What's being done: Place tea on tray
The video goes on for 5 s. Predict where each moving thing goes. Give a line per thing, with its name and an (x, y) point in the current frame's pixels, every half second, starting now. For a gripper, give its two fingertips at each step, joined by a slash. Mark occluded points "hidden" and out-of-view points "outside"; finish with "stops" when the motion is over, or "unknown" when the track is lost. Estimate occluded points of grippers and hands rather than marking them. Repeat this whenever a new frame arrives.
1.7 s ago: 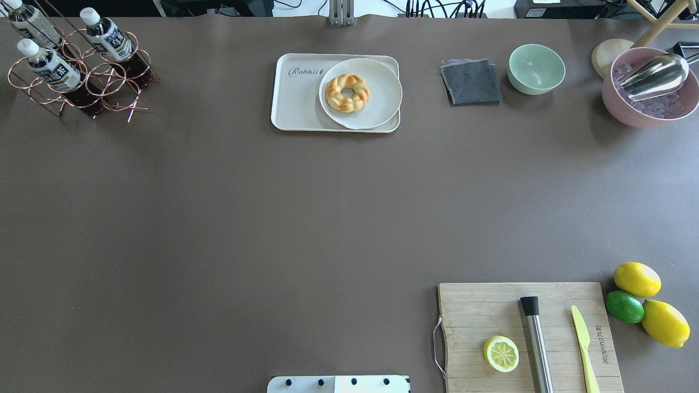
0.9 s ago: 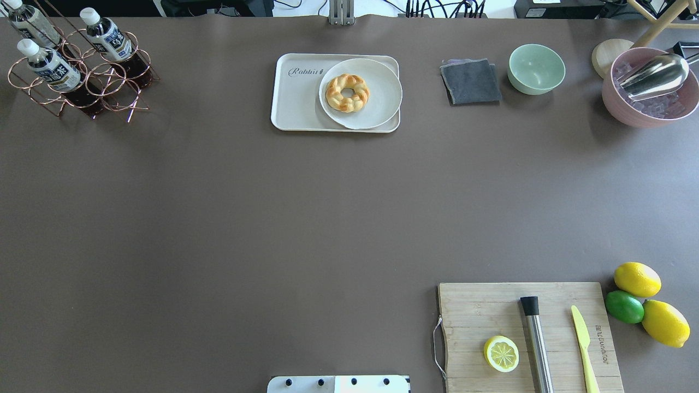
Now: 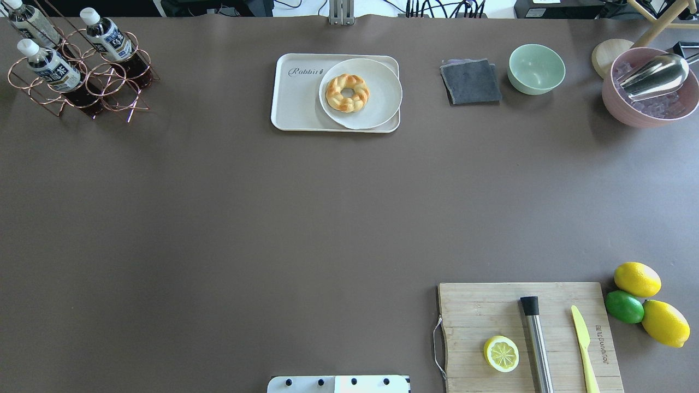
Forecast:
robot's left gripper: outside outside outside outside outside outside outside/(24, 61) (7, 47)/(42, 56) (17, 48)/(42, 55) (24, 44)/(45, 50) (30, 42)/(45, 45)

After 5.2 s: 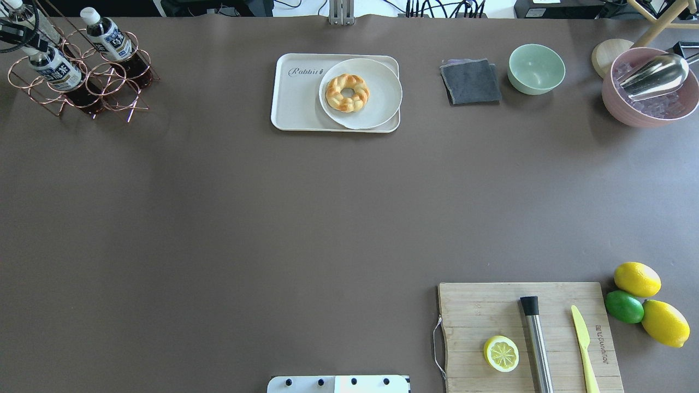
tea bottle with white cap: (63, 77) (50, 52) (42, 44) (38, 40) (99, 72) (260, 182) (298, 212) (322, 230) (329, 236) stops
robot's left gripper: (31, 39)/(45, 43) (14, 6)/(30, 10) outside outside (129, 62)/(149, 61) (248, 147)/(268, 148) (302, 189)/(321, 190) (313, 202)/(331, 204) (314, 206)/(333, 208) (298, 200)/(349, 206) (252, 169)/(305, 178)
robot's right gripper: outside outside outside outside outside outside outside outside outside (692, 103)/outside (565, 105)/(607, 112)

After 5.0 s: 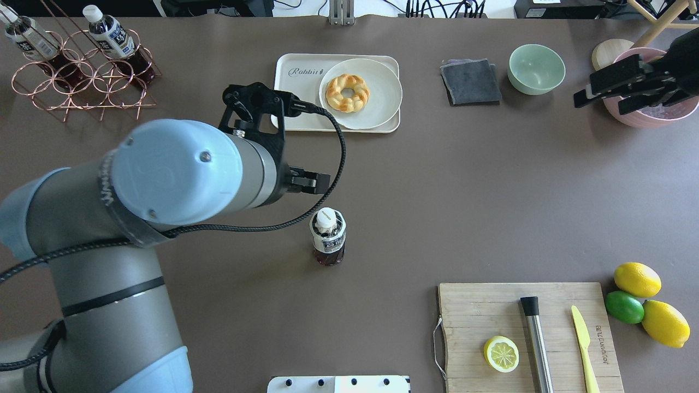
tea bottle with white cap: (328, 237) (327, 241) (327, 241) (327, 241) (325, 239) (315, 193) (303, 93) (305, 60) stops
robot's left gripper: (257, 171)/(310, 180) (180, 141)/(231, 152) (111, 112)/(159, 126) (89, 109)/(134, 123) (88, 109)/(133, 123) (86, 111)/(132, 125) (69, 126)/(114, 140) (61, 134)/(105, 147) (58, 136)/(102, 148) (49, 135)/(94, 146) outside
robot's right gripper: (573, 103)/(614, 109) (418, 156)/(468, 170) (307, 221)/(364, 231) (297, 222)/(347, 227) (304, 224)/(337, 227) (304, 183)/(323, 184) (277, 83)/(295, 84) (284, 36)/(301, 38) (289, 36)/(309, 39) (280, 13)/(325, 19) (396, 9)/(441, 6)

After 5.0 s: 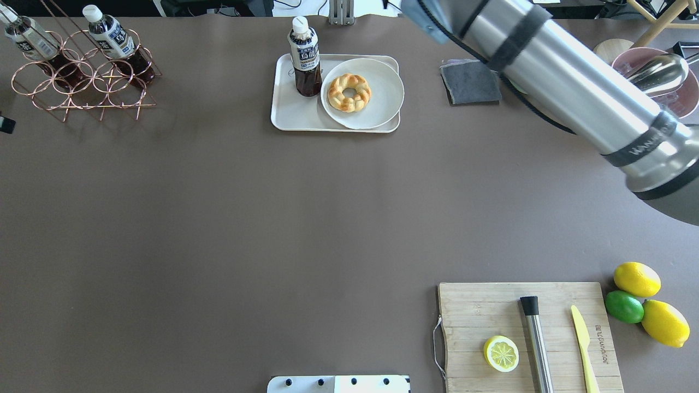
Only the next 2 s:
robot's left gripper: outside/(7, 126) outside outside outside outside
robot's right gripper: (386, 8)/(431, 6) (565, 36)/(606, 25) outside outside outside

